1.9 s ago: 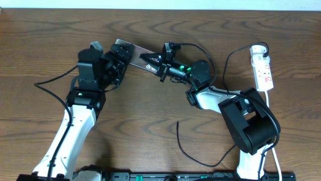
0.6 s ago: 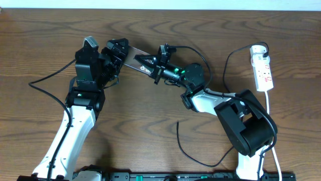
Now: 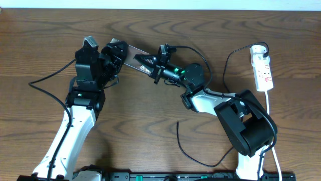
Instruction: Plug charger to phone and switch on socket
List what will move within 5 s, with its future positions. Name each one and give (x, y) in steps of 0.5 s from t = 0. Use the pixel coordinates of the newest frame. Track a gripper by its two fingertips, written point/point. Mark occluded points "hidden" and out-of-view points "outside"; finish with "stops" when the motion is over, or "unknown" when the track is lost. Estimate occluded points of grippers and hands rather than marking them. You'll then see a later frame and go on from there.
Galaxy smartphone: (132, 57) (132, 57) (132, 57) (128, 58) (104, 52) (91, 54) (94, 63) (97, 71) stops
robot's left gripper: (121, 51)/(125, 43) (123, 46)/(124, 45) (123, 46)/(124, 45) (123, 48)/(123, 47) (94, 36)/(94, 35) (91, 48)/(91, 48) (97, 56)/(97, 56) stops
robot's right gripper: (136, 57)/(136, 58) (136, 57)/(136, 57) (136, 57)/(136, 58) (139, 48)/(133, 66) (141, 48)/(136, 65) (144, 56)/(147, 64) (164, 66)/(182, 71) (169, 99)/(192, 99) (166, 114)/(187, 117) (169, 121)/(189, 124) (170, 125)/(183, 126)

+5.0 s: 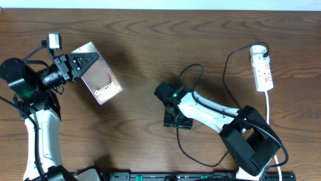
Galaxy smartphone: (97, 73) (97, 73) (97, 73) (97, 73) (99, 74) (110, 75) (113, 76) (113, 74) (113, 72) stops
black charger cable: (242, 116) (240, 114) (239, 113) (238, 112) (229, 104) (219, 107) (214, 107) stops
robot's left gripper: (97, 56)/(97, 56) (97, 56)/(97, 56) (97, 56)/(97, 56) (97, 56)/(97, 56) (97, 57)/(97, 56) (113, 59)/(113, 59) (117, 60)/(116, 60) (115, 57)/(115, 56) (115, 55)/(115, 55) stops
robot's right gripper: (170, 125)/(183, 126) (173, 127)/(179, 128) (176, 128)/(176, 128) (172, 91)/(172, 91) (160, 95)/(160, 95) (140, 118)/(140, 118) (134, 114)/(134, 114) (132, 111)/(132, 111) (133, 109)/(133, 109) (132, 108)/(132, 108) (133, 106)/(133, 106)

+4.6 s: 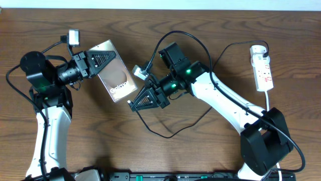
robot's right gripper: (132, 108)/(132, 108) (134, 105)/(134, 105) (134, 105)/(134, 105) (134, 105)/(134, 105) (132, 105)/(132, 105) (131, 104)/(131, 104) (131, 104)/(131, 104) (131, 103)/(131, 103) (131, 103)/(131, 103) stops

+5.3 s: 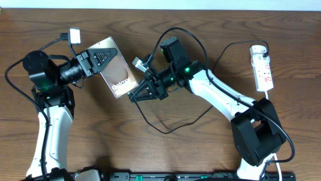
Galaxy smartphone: (113, 67) (113, 66) (114, 64) (116, 61) (117, 60) (117, 60) (119, 63) (117, 66) (105, 72) (97, 89) (97, 101)
black charger cable: (213, 105) (214, 104) (215, 103) (216, 101) (216, 101) (216, 101) (217, 101) (217, 102) (212, 104) (207, 109) (207, 113)
robot's left gripper: (116, 51)/(116, 51) (117, 50)/(117, 50) (116, 48)/(117, 48) (119, 46)/(119, 46) (119, 44)/(120, 44) (120, 44)/(120, 44) (121, 47)/(121, 47) (125, 51)/(125, 51) (96, 50)/(97, 50) (92, 80)/(92, 80) (96, 93)/(97, 93)
robot's right gripper: (131, 99)/(131, 99) (133, 96)/(133, 96) (133, 93)/(133, 93) (136, 89)/(136, 89) (137, 87)/(137, 87) (137, 87)/(137, 87) (140, 91)/(135, 82) (141, 91)/(135, 81) (148, 77)/(146, 71) (149, 76)/(160, 75) (155, 77)/(170, 77)

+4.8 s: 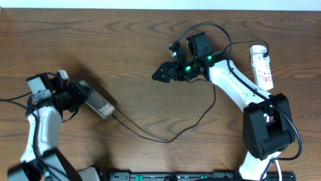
Galaxy smartphone: (95, 100) (100, 104) (104, 107) (105, 108) (106, 108) (109, 108) (112, 108) (114, 108) stops
black charger cable: (207, 112) (208, 115) (209, 117) (209, 118) (209, 118) (211, 119) (213, 120) stops
robot's left gripper: (91, 88)/(91, 88) (101, 94)/(101, 94) (101, 99)/(101, 98) (101, 100)/(102, 99) (101, 101)/(102, 100) (101, 103)/(104, 98) (102, 104)/(105, 99) (102, 108)/(106, 102) (101, 110)/(105, 104) (95, 108)/(99, 102) (90, 85)/(99, 81)
robot's right gripper: (154, 77)/(169, 76) (156, 78)/(172, 77) (156, 77)/(172, 77) (156, 77)/(173, 77) (156, 77)/(173, 77) (156, 78)/(173, 77) (156, 78)/(173, 77) (156, 78)/(173, 77) (156, 78)/(173, 77) (156, 78)/(173, 77) (171, 80)/(190, 81)

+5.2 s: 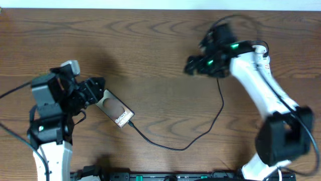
robot's left gripper: (95, 82)/(105, 79) (108, 76)/(120, 74) (107, 74)/(126, 69) (107, 74)/(126, 69) (106, 76)/(126, 71) stops
robot's right gripper: (188, 69)/(209, 71) (269, 47)/(296, 59) (283, 59)/(302, 66) (263, 64)/(277, 70) (260, 63)/(278, 70) (255, 59)/(273, 65) (254, 58)/(272, 64) (251, 60)/(269, 66) stops

